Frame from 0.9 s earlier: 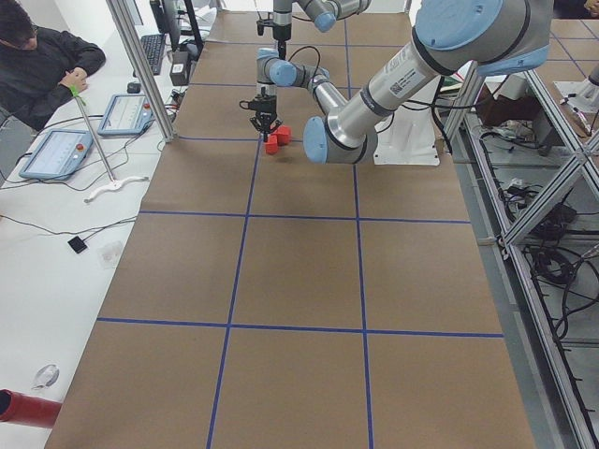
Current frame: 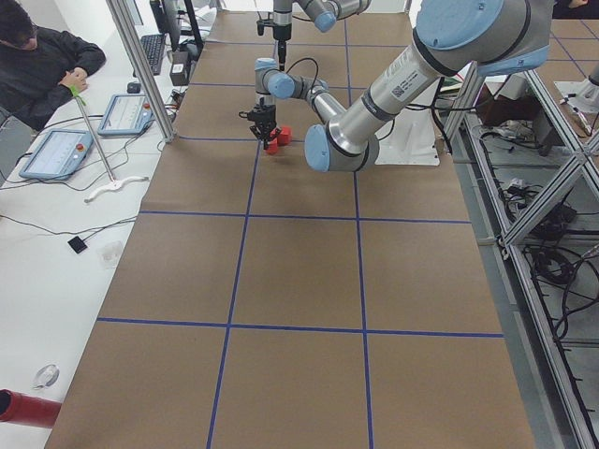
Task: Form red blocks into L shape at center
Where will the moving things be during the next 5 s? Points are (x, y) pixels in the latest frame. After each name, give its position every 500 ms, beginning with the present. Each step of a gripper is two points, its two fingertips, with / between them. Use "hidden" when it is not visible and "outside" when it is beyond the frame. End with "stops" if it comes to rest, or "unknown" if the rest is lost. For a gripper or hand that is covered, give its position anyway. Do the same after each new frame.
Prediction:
robot's left gripper: (266, 150)/(266, 150) (265, 148)/(265, 148) (265, 146)/(265, 146) (264, 145)/(264, 145) (254, 146)/(254, 146) (244, 166)/(244, 166) (246, 196)/(241, 187) (240, 238)/(242, 217) (235, 308)/(244, 278) (246, 329)/(254, 296) (253, 320)/(261, 287)
robot's right gripper: (282, 71)/(281, 62) (282, 71)/(282, 62) (282, 71)/(282, 62) (282, 71)/(281, 62) (280, 69)/(280, 60) (275, 61)/(275, 52) (272, 47)/(270, 37) (276, 27)/(273, 18) (285, 14)/(283, 6) (299, 15)/(298, 8) (301, 14)/(300, 7)

